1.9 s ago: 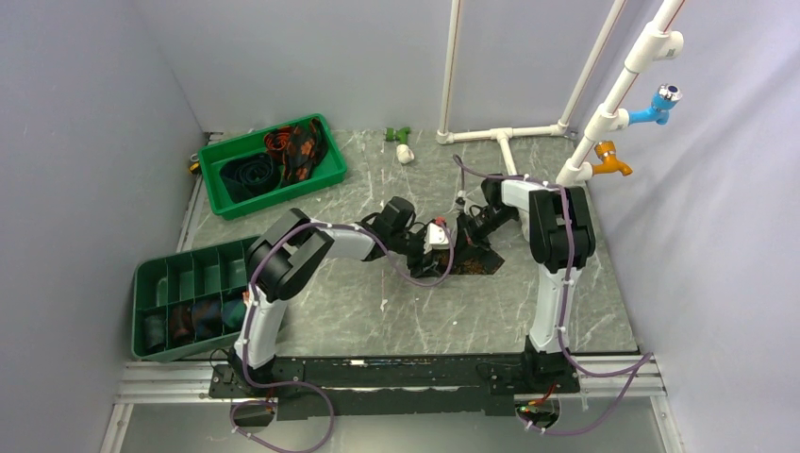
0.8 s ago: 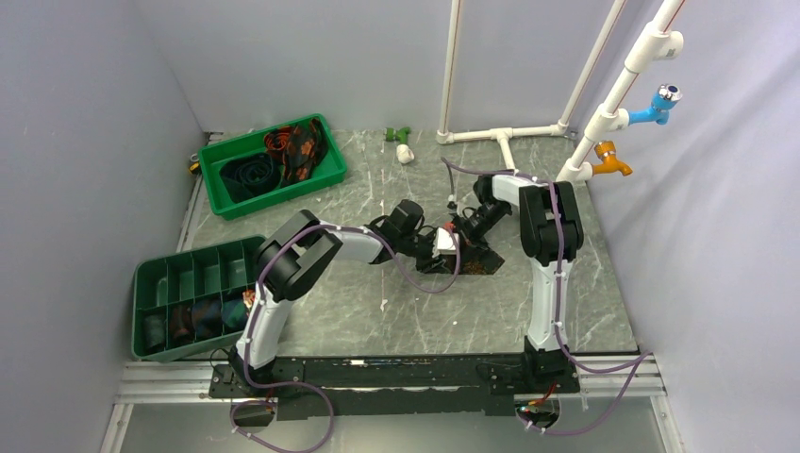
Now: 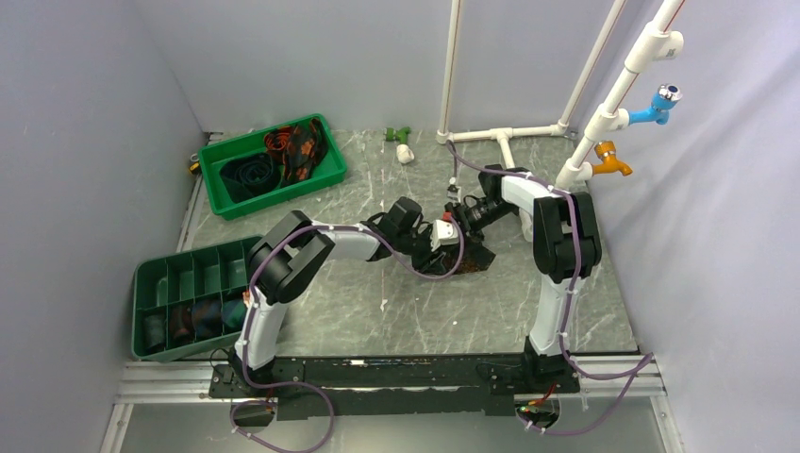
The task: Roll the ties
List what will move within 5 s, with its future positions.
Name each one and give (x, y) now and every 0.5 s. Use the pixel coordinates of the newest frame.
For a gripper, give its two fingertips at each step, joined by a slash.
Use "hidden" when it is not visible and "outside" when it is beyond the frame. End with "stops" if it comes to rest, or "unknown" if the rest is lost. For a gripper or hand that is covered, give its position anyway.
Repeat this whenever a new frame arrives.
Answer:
robot's left gripper: (443, 261)/(444, 272) (443, 258)/(445, 277) (452, 254)/(453, 274) (462, 253)/(463, 270) (451, 256)/(452, 268) (443, 257)/(445, 268) (443, 257)/(445, 268) (446, 255)/(448, 270) stops
robot's right gripper: (438, 253)/(448, 257) (445, 259)/(446, 259) (461, 262)/(462, 262) (465, 262)/(465, 262) (457, 258)/(463, 258) (452, 246)/(466, 248) (449, 252)/(456, 255) (453, 258)/(453, 258) (458, 258)/(460, 259) (457, 259)/(479, 267) (459, 258)/(484, 268)

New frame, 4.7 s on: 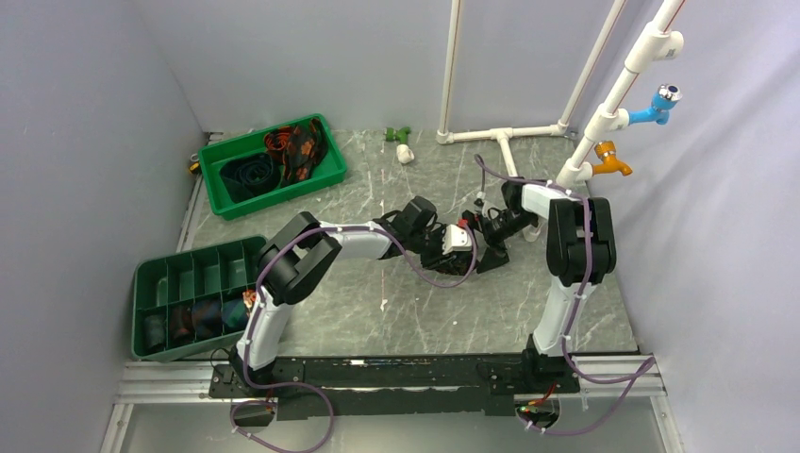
dark brown patterned tie: (465, 259) (465, 259) (460, 258) (453, 257) (446, 257) (443, 257) (441, 257) (434, 239) (423, 211) (401, 182) (386, 166)
robot's left gripper: (450, 256)/(451, 267) (451, 256)/(451, 267) (450, 256)/(451, 267) (450, 256)/(450, 267) (436, 247)/(439, 277) (438, 246)/(440, 277) (444, 259)/(445, 271) (415, 228)/(419, 258) (354, 167)/(372, 188) (356, 183)/(365, 192) (368, 170)/(371, 176)
robot's right gripper: (454, 260)/(476, 271) (461, 258)/(487, 268) (448, 251)/(463, 262) (457, 256)/(457, 256) (456, 255)/(456, 255) (446, 258)/(447, 258) (443, 254)/(443, 254) (442, 237)/(442, 237) (436, 211)/(436, 211) (405, 174)/(405, 174) (397, 164)/(397, 164)

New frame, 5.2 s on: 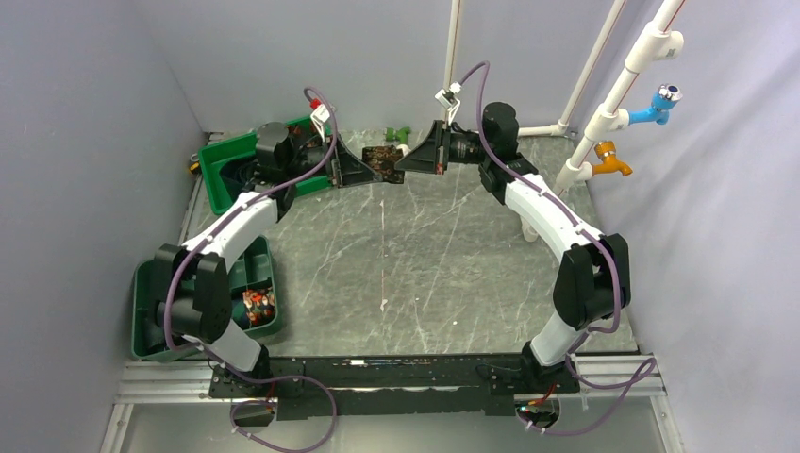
dark brown patterned tie: (384, 165) (382, 166) (381, 167) (380, 168) (377, 169) (355, 181) (281, 217) (258, 257) (258, 266) stops
robot's left gripper: (378, 174)/(381, 177) (386, 175)/(388, 177) (390, 173)/(391, 174) (391, 171)/(393, 170) (391, 170)/(393, 169) (370, 179)/(374, 179) (280, 213)/(287, 225) (257, 257)/(259, 271) (258, 261)/(262, 274) stops
robot's right gripper: (395, 166)/(395, 165) (393, 167)/(393, 167) (393, 168)/(393, 168) (392, 169)/(392, 169) (392, 170)/(392, 170) (398, 173)/(406, 170) (407, 187)/(421, 178) (409, 192)/(425, 182) (411, 196)/(426, 186) (412, 201)/(428, 191) (413, 203)/(429, 193)

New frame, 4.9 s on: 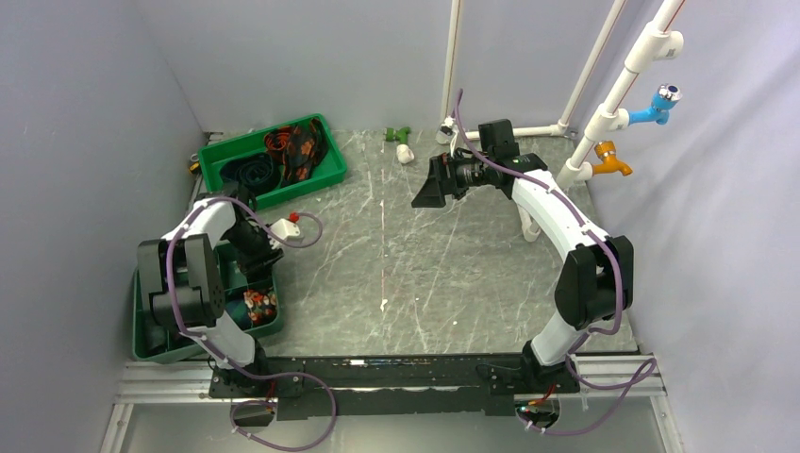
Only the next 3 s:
robot's left gripper: (260, 265)/(264, 278) (261, 252)/(268, 269) (258, 246)/(267, 268) (255, 243)/(262, 262) (261, 256)/(266, 270) (248, 203)/(264, 231) (256, 131)/(285, 154)
robot's right gripper: (413, 203)/(429, 193) (412, 202)/(428, 192) (412, 201)/(428, 192) (412, 201)/(428, 192) (412, 203)/(428, 193) (416, 201)/(433, 188) (453, 183)/(479, 169)

